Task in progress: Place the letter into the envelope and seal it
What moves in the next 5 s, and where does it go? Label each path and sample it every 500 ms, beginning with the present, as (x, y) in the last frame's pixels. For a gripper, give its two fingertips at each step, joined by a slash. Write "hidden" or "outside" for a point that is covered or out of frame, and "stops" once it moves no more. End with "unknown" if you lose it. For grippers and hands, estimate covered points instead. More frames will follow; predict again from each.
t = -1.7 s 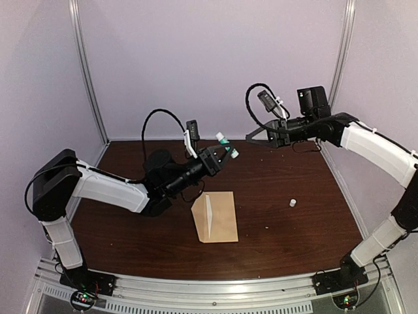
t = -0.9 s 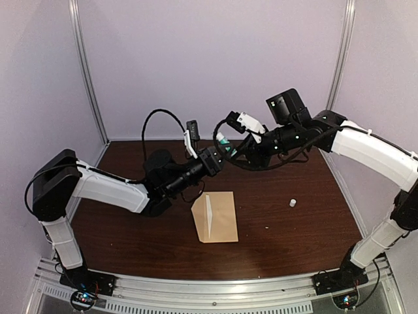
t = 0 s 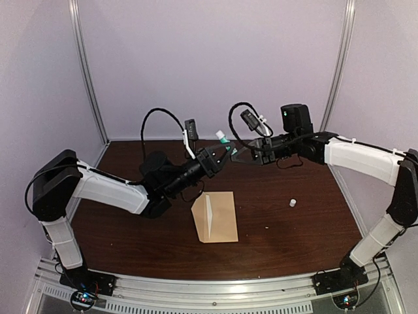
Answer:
green and white glue stick: (227, 143) (227, 148) (227, 148) (228, 148) (229, 148) (232, 153) (233, 170) (231, 183) (230, 186) (228, 183) (217, 174)
robot's left gripper: (231, 143)/(232, 143) (230, 147)/(232, 147) (231, 148)/(232, 148) (231, 148)/(233, 148) (232, 148)/(234, 148) (217, 159)/(225, 162) (213, 187)/(215, 202) (226, 182)/(222, 192) (225, 175)/(223, 181) (224, 178)/(223, 182) (205, 165)/(207, 171)
robot's right gripper: (231, 159)/(230, 160) (247, 144)/(249, 142) (238, 162)/(241, 154) (231, 168)/(235, 161) (231, 163)/(233, 160) (239, 167)/(241, 164) (238, 187)/(238, 185) (237, 198)/(237, 197) (236, 200)/(236, 199) (244, 188)/(242, 184) (259, 162)/(257, 149)

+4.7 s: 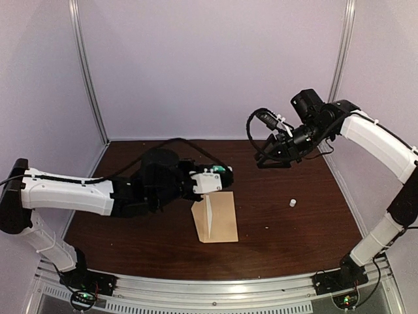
green and white glue stick: (218, 169) (217, 178) (223, 184) (223, 183) (223, 184) (223, 184) (223, 184) (224, 183) (240, 171) (236, 178) (222, 196)
robot's left gripper: (212, 165)/(213, 172) (214, 184)/(216, 188) (220, 193)/(221, 196) (221, 192)/(222, 195) (222, 193)/(223, 196) (222, 193)/(223, 196) (222, 194)/(223, 196) (221, 192)/(223, 197) (216, 181)/(220, 184) (221, 187)/(221, 187) (222, 194)/(222, 194)
robot's right gripper: (258, 166)/(255, 159) (247, 164)/(245, 149) (230, 180)/(229, 170) (226, 187)/(225, 181) (224, 188)/(224, 183) (223, 186)/(223, 183) (223, 187)/(222, 184) (224, 185)/(224, 183) (241, 169)/(242, 166) (233, 178)/(234, 174) (220, 200)/(220, 196)

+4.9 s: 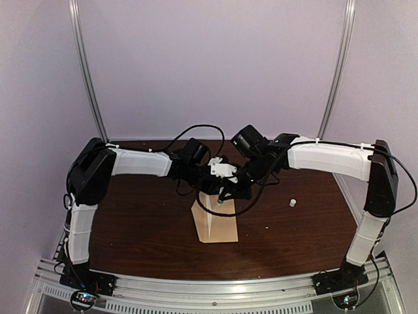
green and white glue stick: (222, 195) (219, 201) (218, 202) (218, 204) (218, 206) (217, 208) (219, 205) (220, 200) (222, 200) (224, 207) (225, 207)
robot's right gripper: (221, 198)/(221, 194) (216, 205)/(217, 200) (216, 206)/(216, 202) (215, 207)/(216, 203) (215, 211)/(216, 207) (215, 214)/(215, 210) (217, 210)/(217, 206) (219, 202)/(220, 198) (220, 204)/(221, 201) (221, 212)/(221, 208) (223, 212)/(223, 207)

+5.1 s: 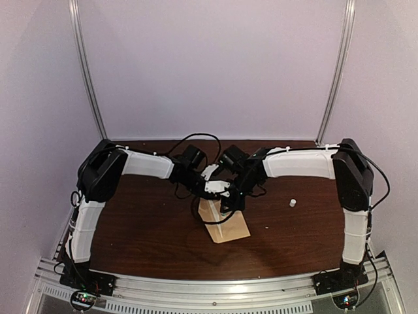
green and white glue stick: (225, 207) (225, 199) (225, 197) (226, 201) (227, 194) (250, 163) (264, 130) (259, 131) (258, 131) (256, 135) (249, 144)
robot's left gripper: (220, 199)/(220, 199) (220, 198)/(220, 198) (220, 198)/(220, 198) (220, 199)/(220, 199) (220, 199)/(220, 199) (215, 191)/(218, 192) (229, 143)/(239, 154) (239, 141)/(253, 151) (249, 135)/(257, 141) (253, 137)/(257, 140) (240, 149)/(244, 152)
robot's right gripper: (223, 211)/(223, 207) (224, 202)/(224, 198) (223, 203)/(223, 199) (224, 209)/(224, 205) (225, 200)/(226, 196) (247, 168)/(249, 164) (266, 127)/(267, 126) (261, 127)/(260, 128) (262, 128)/(260, 128) (261, 131)/(259, 131) (275, 129)/(277, 120)

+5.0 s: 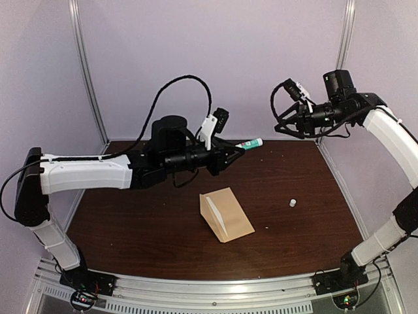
green and white glue stick: (249, 145) (243, 173) (242, 171) (243, 160) (241, 145) (240, 145) (233, 146) (198, 147) (169, 198) (171, 214) (182, 206)
robot's left gripper: (240, 149)/(244, 152) (234, 176)/(237, 178) (234, 176)/(236, 178) (217, 165)/(227, 171) (230, 149)/(240, 155) (241, 141)/(246, 143) (244, 142)/(246, 143) (201, 145)/(204, 145) (170, 197)/(174, 197) (172, 213)/(175, 213) (187, 203)/(190, 203)
robot's right gripper: (275, 129)/(277, 120) (257, 178)/(257, 162) (252, 183)/(252, 173) (251, 171)/(251, 166) (243, 161)/(243, 159) (243, 162)/(242, 161) (243, 164)/(241, 161) (250, 187)/(253, 183) (246, 216)/(248, 211) (237, 225)/(239, 220) (240, 202)/(241, 200)

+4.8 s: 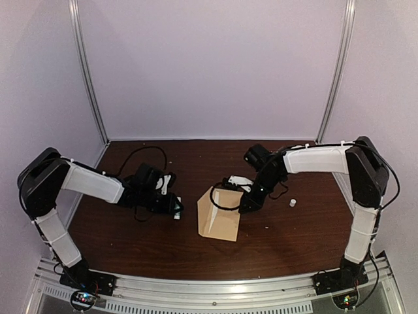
green and white glue stick: (178, 208) (190, 204) (204, 202) (213, 205) (215, 206) (215, 206) (215, 206) (211, 211) (212, 217) stops
robot's left gripper: (179, 208)/(183, 208) (196, 203)/(199, 203) (208, 202)/(210, 202) (216, 209)/(218, 209) (218, 208)/(220, 208) (218, 208)/(220, 208) (218, 208)/(221, 208) (214, 212)/(216, 212) (216, 220)/(218, 219) stops
robot's right gripper: (240, 213)/(242, 209) (235, 207)/(236, 205) (235, 212)/(236, 210) (235, 211)/(237, 209) (232, 209)/(233, 208) (227, 210)/(228, 209) (223, 212)/(224, 212) stops

